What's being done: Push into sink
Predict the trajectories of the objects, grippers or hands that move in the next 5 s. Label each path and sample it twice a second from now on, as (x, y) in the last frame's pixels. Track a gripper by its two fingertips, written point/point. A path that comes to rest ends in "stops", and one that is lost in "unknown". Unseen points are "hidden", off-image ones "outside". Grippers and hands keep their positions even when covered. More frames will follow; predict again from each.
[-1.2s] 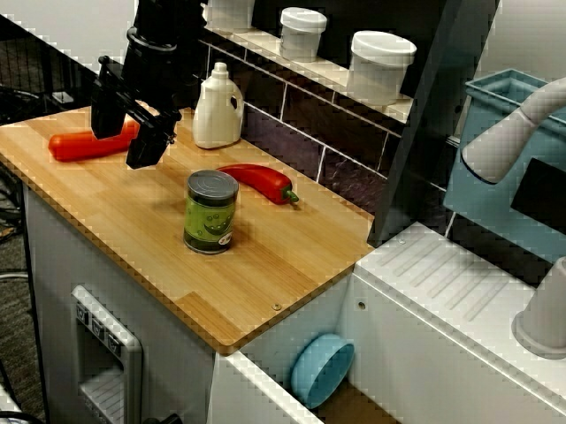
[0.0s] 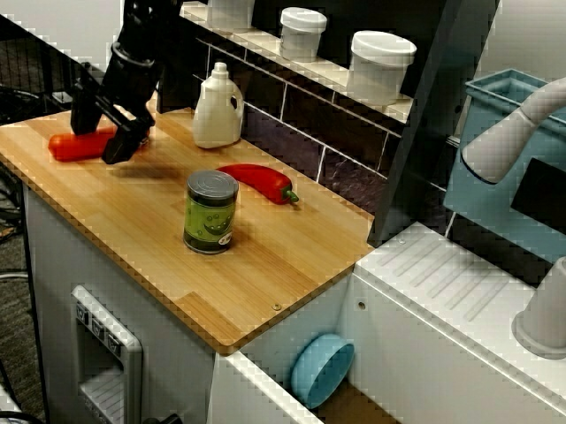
green tin can: (210, 213) (210, 213) (210, 213) (211, 213) (214, 213) (218, 214) (234, 223) (254, 234) (292, 261) (304, 265) (308, 266)
black robot gripper: (82, 132)/(113, 161) (80, 134)/(111, 163) (88, 136)/(120, 164) (96, 138)/(130, 166) (100, 144)/(136, 172) (105, 149)/(143, 178) (131, 163)/(171, 193) (163, 180)/(204, 210) (204, 209)/(247, 240) (216, 213)/(263, 242) (208, 223)/(255, 251)

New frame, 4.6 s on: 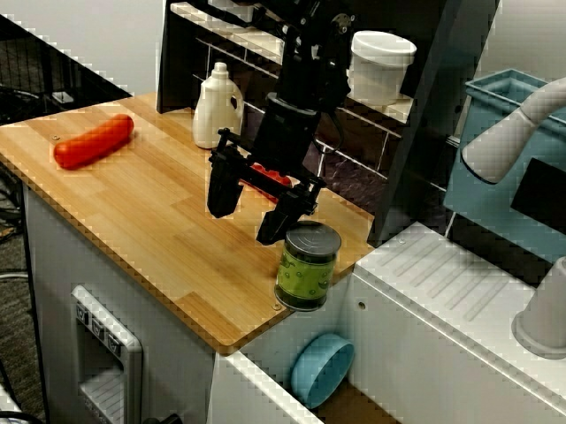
green tin can: (307, 266) (308, 267) (307, 266) (323, 284) hidden hidden hidden hidden hidden hidden hidden
black robot gripper: (218, 214)/(266, 242) (206, 225)/(252, 254) (198, 223)/(245, 252) (223, 248)/(275, 279) (248, 284)/(301, 319) (264, 311)/(316, 349) stops

